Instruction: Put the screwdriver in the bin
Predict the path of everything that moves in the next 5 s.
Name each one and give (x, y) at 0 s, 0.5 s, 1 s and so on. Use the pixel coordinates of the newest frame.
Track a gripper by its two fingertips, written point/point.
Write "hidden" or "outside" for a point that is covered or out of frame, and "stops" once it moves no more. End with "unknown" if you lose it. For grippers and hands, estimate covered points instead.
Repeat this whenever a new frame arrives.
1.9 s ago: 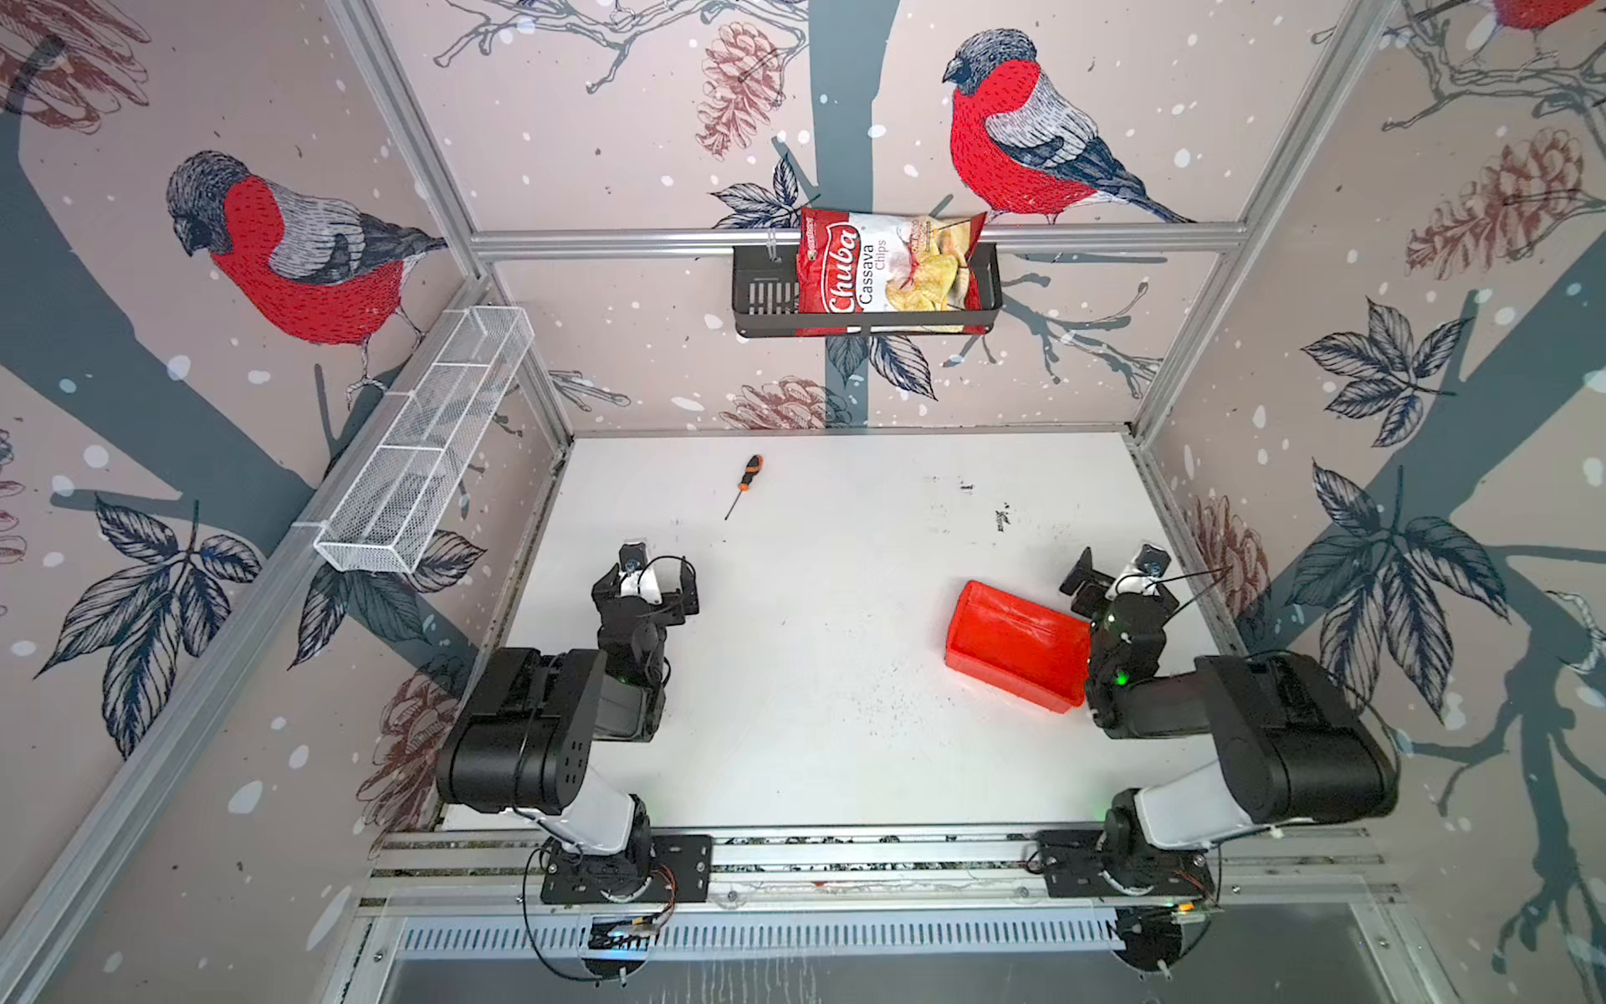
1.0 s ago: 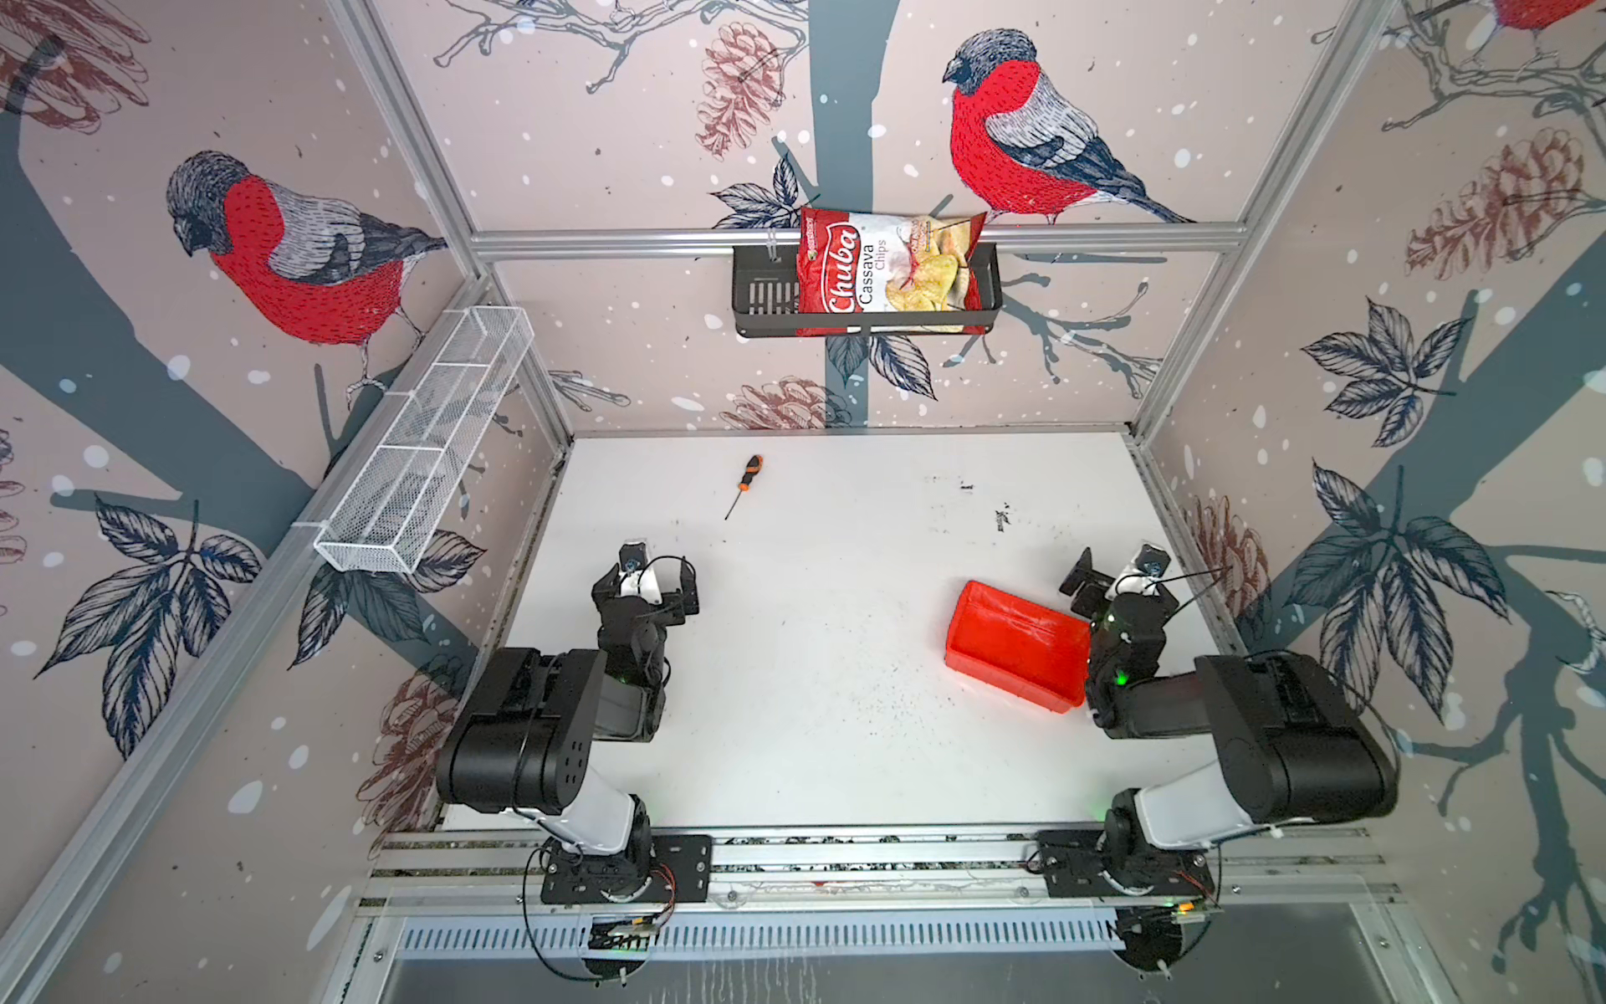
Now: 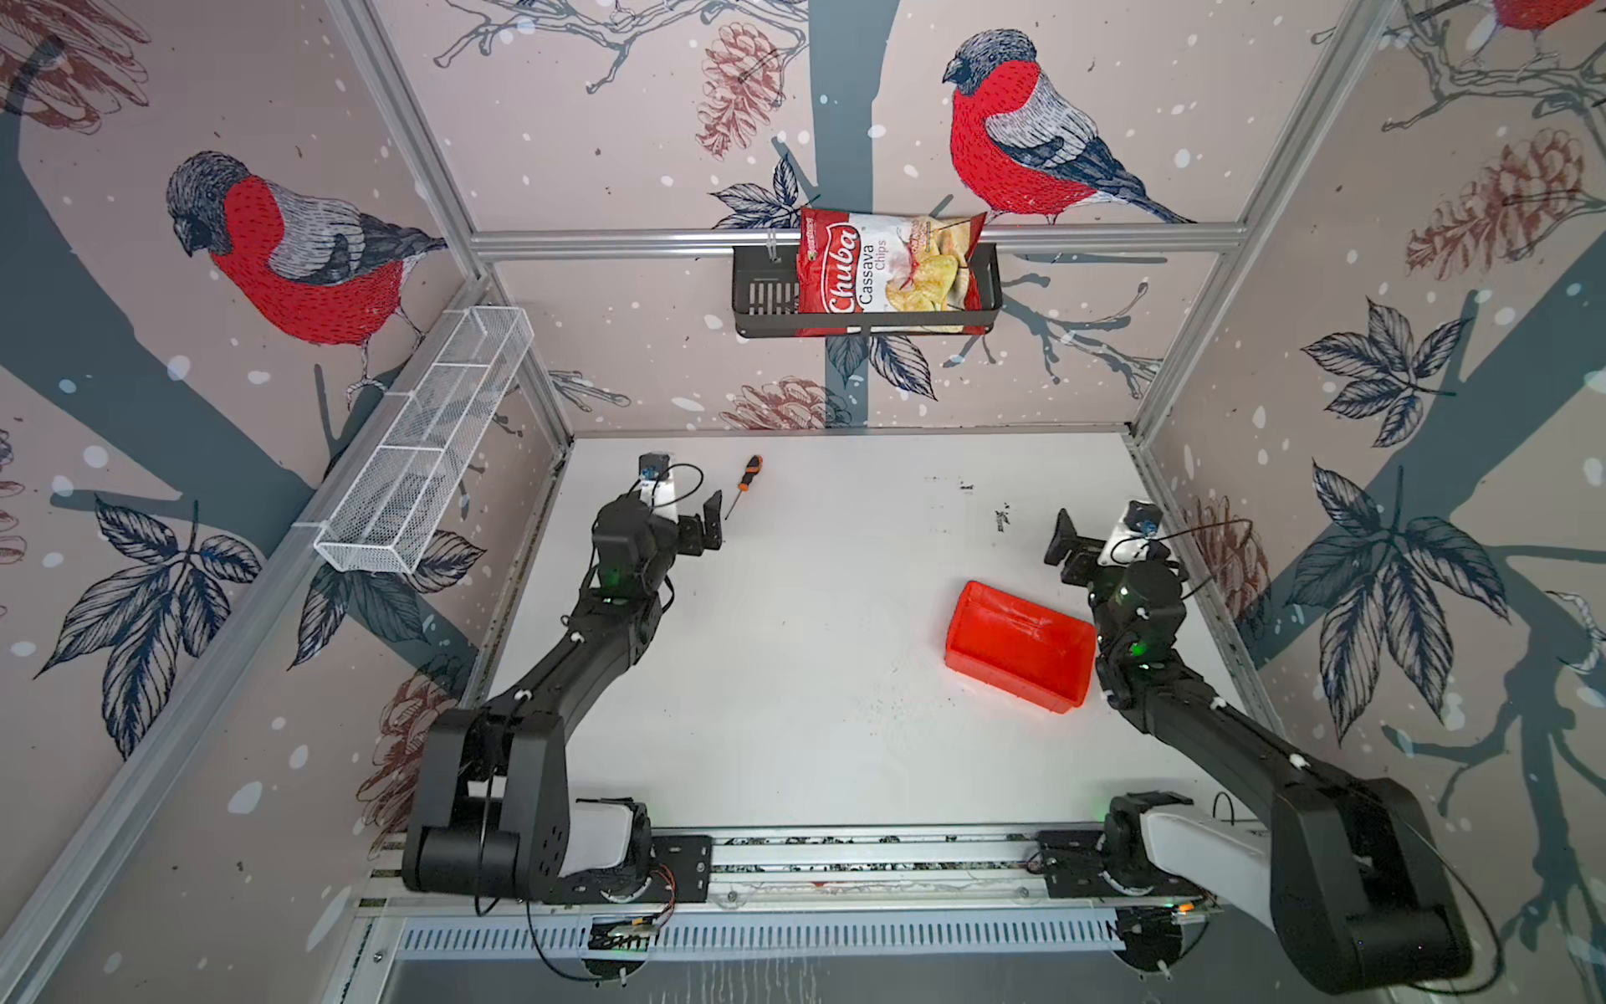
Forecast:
orange and black screwdriver: (745, 482) (745, 482) (745, 482) (745, 482) (745, 482) (746, 479) (747, 475) (756, 475) (805, 485) (844, 497) (859, 499)
robot's left gripper: (658, 487)/(718, 494) (703, 467)/(756, 477) (713, 478)/(755, 485) (728, 484)/(759, 490) (737, 485)/(758, 490) (744, 483)/(751, 484) (743, 483)/(752, 485) (755, 471)/(764, 471) (802, 489)/(809, 489) (849, 497)/(852, 498) (862, 503)/(864, 505)
robot's right gripper: (1062, 512)/(1130, 524) (935, 538)/(991, 518) (840, 575)/(887, 541) (830, 583)/(878, 544) (839, 587)/(889, 549) (840, 590)/(889, 552) (837, 574)/(889, 540) (852, 514)/(909, 498) (868, 475)/(905, 473) (866, 470)/(890, 468) (859, 476)/(867, 474)

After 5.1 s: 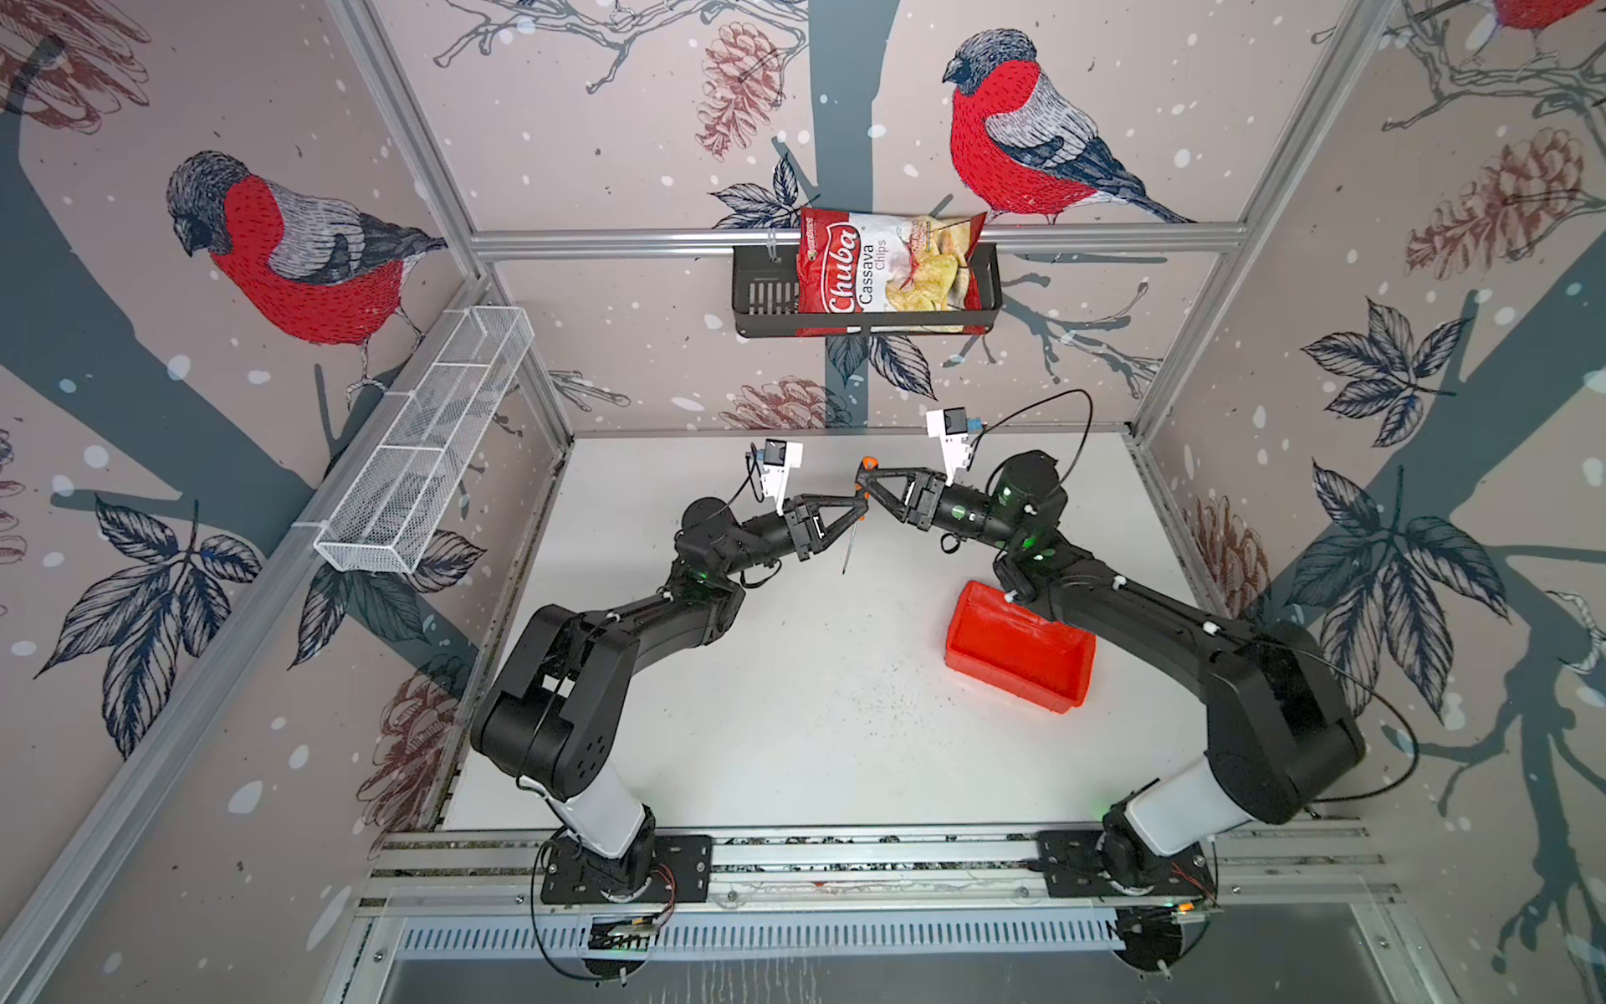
orange and black screwdriver: (861, 499) (863, 497) (883, 497) (949, 515) (981, 547) (1004, 604) (1019, 649) stops
robot's left gripper: (863, 502)/(865, 504) (865, 499)/(867, 502) (853, 479)/(867, 494) (851, 481)/(887, 526) (888, 533)/(920, 593) (895, 560)/(923, 621) (896, 572)/(921, 635) (894, 572)/(919, 636) (886, 560)/(917, 621) (803, 513)/(859, 551) (682, 521)/(745, 532)
robot's right gripper: (859, 476)/(865, 475) (861, 477)/(865, 476) (881, 477)/(887, 475) (935, 500)/(948, 493) (969, 536)/(983, 526) (986, 595)/(997, 584) (994, 638)/(1004, 627) (996, 641)/(1007, 630) (977, 607)/(1017, 574) (1000, 524)/(1063, 509) (1034, 529)/(1098, 530)

